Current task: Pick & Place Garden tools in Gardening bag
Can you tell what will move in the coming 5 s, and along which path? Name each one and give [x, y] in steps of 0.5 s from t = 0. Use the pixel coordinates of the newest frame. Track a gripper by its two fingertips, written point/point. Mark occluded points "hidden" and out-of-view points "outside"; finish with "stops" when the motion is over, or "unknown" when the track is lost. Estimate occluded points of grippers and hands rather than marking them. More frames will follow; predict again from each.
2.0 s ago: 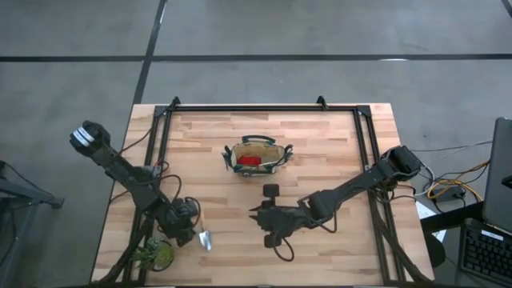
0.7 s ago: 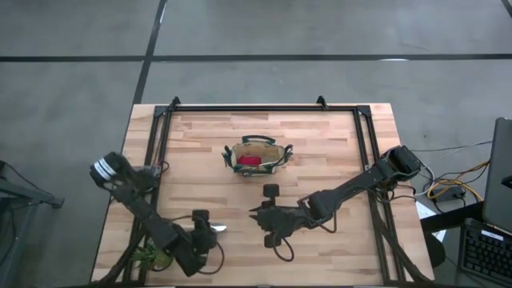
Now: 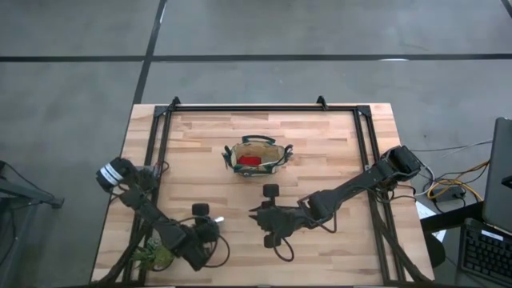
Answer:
small metal trowel with wooden handle: [207, 225] [212, 224] [222, 229] [231, 232] [234, 233] [236, 235] [238, 236] [241, 235] [249, 229] [266, 217] [274, 227]
robot's left gripper: [215, 222]/[215, 228] [219, 224]/[219, 225] [234, 233]/[234, 233] [238, 237]/[238, 237] [239, 237]/[239, 237] [241, 240]/[241, 241] [242, 241]/[242, 241] [243, 238]/[243, 238] [243, 229]/[243, 234] stops
robot's right gripper: [250, 215]/[250, 212] [250, 217]/[250, 213] [251, 226]/[251, 223] [251, 231]/[250, 228] [252, 235]/[251, 232] [251, 237]/[250, 234] [249, 237]/[249, 234] [249, 235]/[249, 235] [251, 230]/[251, 230] [262, 214]/[262, 213] [264, 212]/[264, 212]

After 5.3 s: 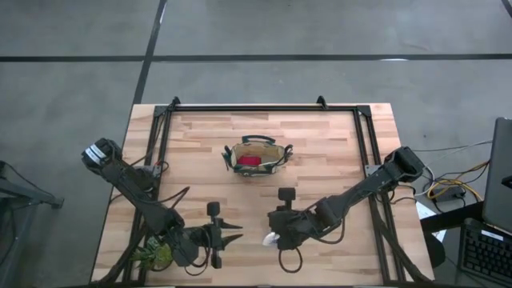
small metal trowel with wooden handle: [278, 233] [278, 235] [278, 235] [278, 234] [279, 230] [277, 222] [268, 225] [264, 235] [263, 238] [262, 235] [261, 232]
robot's left gripper: [243, 227]/[243, 234] [242, 227]/[242, 233] [242, 227]/[242, 233] [242, 227]/[243, 233] [242, 227]/[243, 234] [242, 227]/[243, 234] [243, 228]/[243, 235] [248, 237]/[248, 244] [252, 237]/[251, 245] [252, 246]/[251, 246] [251, 243]/[251, 243]
robot's right gripper: [268, 214]/[268, 214] [271, 236]/[271, 231] [273, 251]/[272, 239] [272, 242]/[271, 231] [271, 235]/[271, 229] [266, 228]/[266, 227] [262, 229]/[262, 229] [258, 244]/[258, 244] [257, 244]/[257, 244] [258, 244]/[258, 243] [263, 240]/[263, 234]

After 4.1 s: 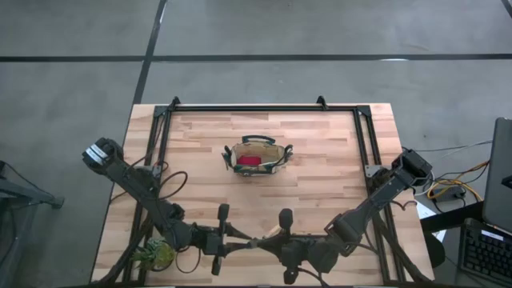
small metal trowel with wooden handle: [263, 238] [262, 235] [260, 232] [259, 229] [259, 228] [261, 227] [266, 218] [265, 202] [270, 183] [270, 173] [272, 170]
robot's left gripper: [252, 238]/[251, 245] [252, 245]/[251, 245] [251, 243]/[251, 243] [254, 231]/[254, 231] [255, 230]/[255, 230] [255, 229]/[255, 230] [247, 219]/[247, 227] [242, 221]/[242, 229] stops
robot's right gripper: [257, 244]/[257, 244] [258, 243]/[258, 242] [263, 240]/[263, 233] [261, 238]/[261, 228] [257, 232]/[257, 224] [256, 229]/[256, 229] [261, 223]/[261, 223] [261, 208]/[261, 208] [269, 188]/[269, 188] [266, 178]/[266, 178] [269, 180]/[269, 180]

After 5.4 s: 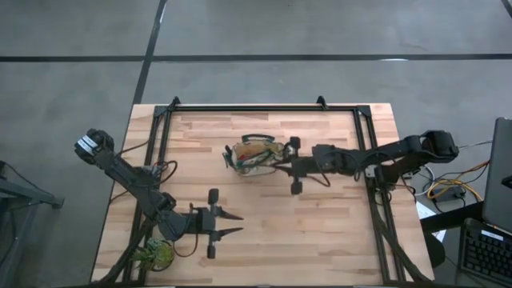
robot's left gripper: [243, 219]/[243, 228] [244, 215]/[244, 223] [243, 212]/[244, 220] [243, 209]/[244, 217] [248, 200]/[248, 203] [239, 188]/[239, 189] [218, 179]/[218, 180] [206, 174]/[206, 175] [202, 173]/[202, 173] stops
robot's right gripper: [270, 166]/[270, 166] [272, 160]/[272, 160] [270, 159]/[270, 159] [266, 159]/[267, 155] [272, 162]/[272, 153] [292, 174]/[292, 173] [310, 174]/[310, 174] [315, 175]/[315, 174] [320, 175]/[320, 175] [321, 180]/[321, 180] [321, 180]/[321, 180]

